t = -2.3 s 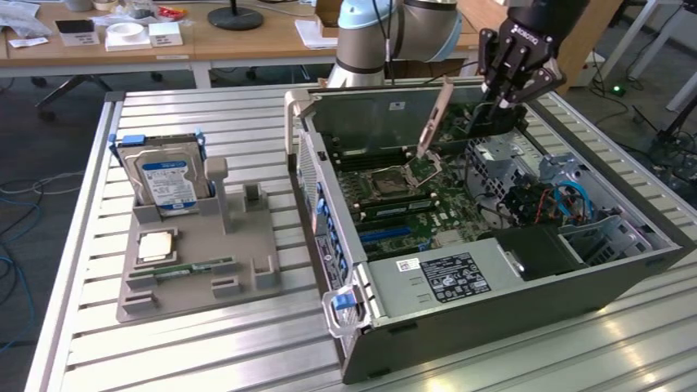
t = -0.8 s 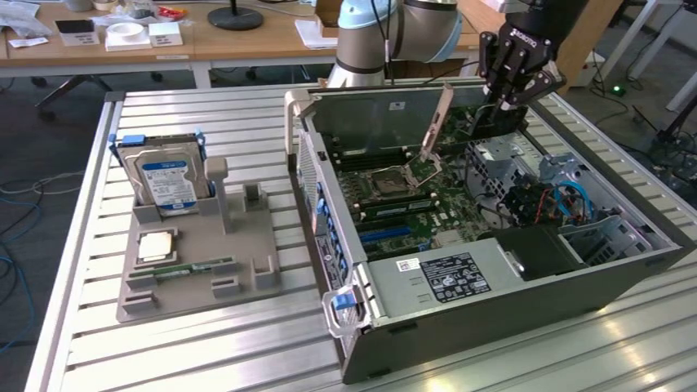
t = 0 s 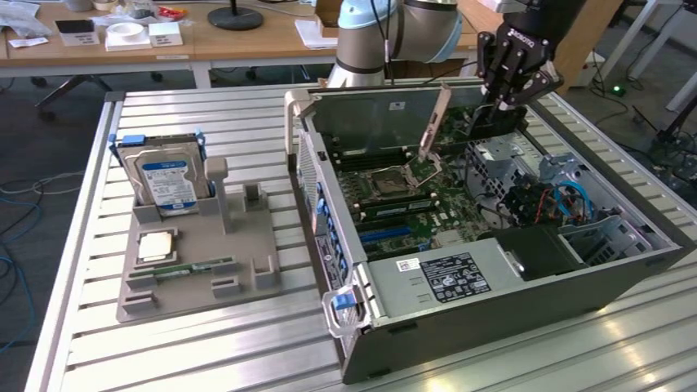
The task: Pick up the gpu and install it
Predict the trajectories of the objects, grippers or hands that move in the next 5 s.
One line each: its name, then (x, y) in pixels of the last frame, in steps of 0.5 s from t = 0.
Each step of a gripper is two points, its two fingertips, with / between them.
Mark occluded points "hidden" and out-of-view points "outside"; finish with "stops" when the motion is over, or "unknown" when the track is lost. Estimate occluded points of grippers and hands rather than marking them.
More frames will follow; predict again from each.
green graphics card with black fan: (474, 123) (472, 124) (471, 124) (469, 125) (467, 126) (465, 126) (464, 126) (461, 128) (458, 131) (454, 134) (451, 137)
gripper: (484, 114)/(491, 121) (483, 114)/(490, 121) (482, 115)/(489, 122) (480, 117)/(487, 123) (477, 118)/(484, 124) (476, 119)/(482, 126) (475, 119)/(482, 126) (473, 122)/(480, 129) (470, 125)/(476, 131) (466, 127)/(472, 134) (463, 129)/(469, 136)

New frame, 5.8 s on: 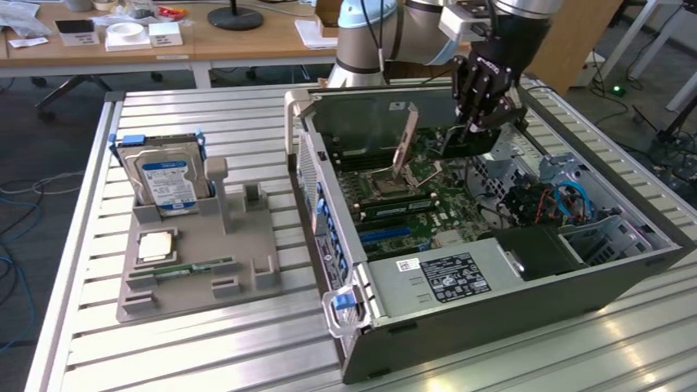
green graphics card with black fan: (445, 142) (444, 142) (443, 143) (442, 144) (441, 145) (440, 146) (439, 148) (438, 149) (437, 150) stops
gripper: (458, 134)/(464, 141) (456, 136)/(462, 143) (455, 136)/(461, 143) (455, 137)/(460, 144) (454, 137)/(459, 145) (453, 138)/(458, 145) (451, 140)/(457, 147) (450, 141)/(455, 149) (449, 142)/(454, 150) stops

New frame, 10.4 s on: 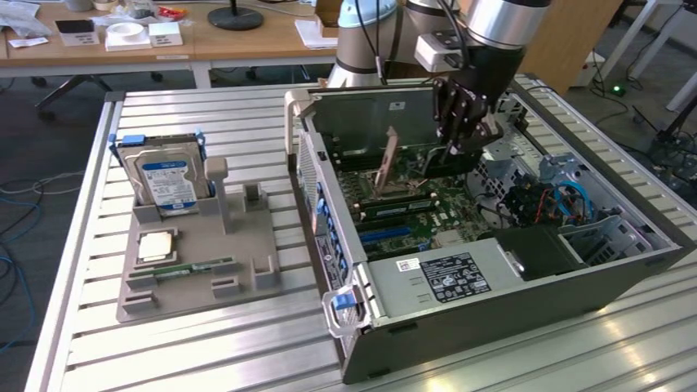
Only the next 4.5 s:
green graphics card with black fan: (428, 163) (427, 164) (425, 165) (424, 167) (423, 169) (421, 170) stops
gripper: (440, 155)/(445, 163) (439, 157)/(444, 164) (438, 158)/(443, 165) (436, 160)/(441, 167) (435, 161)/(440, 169) (433, 162)/(439, 170) stops

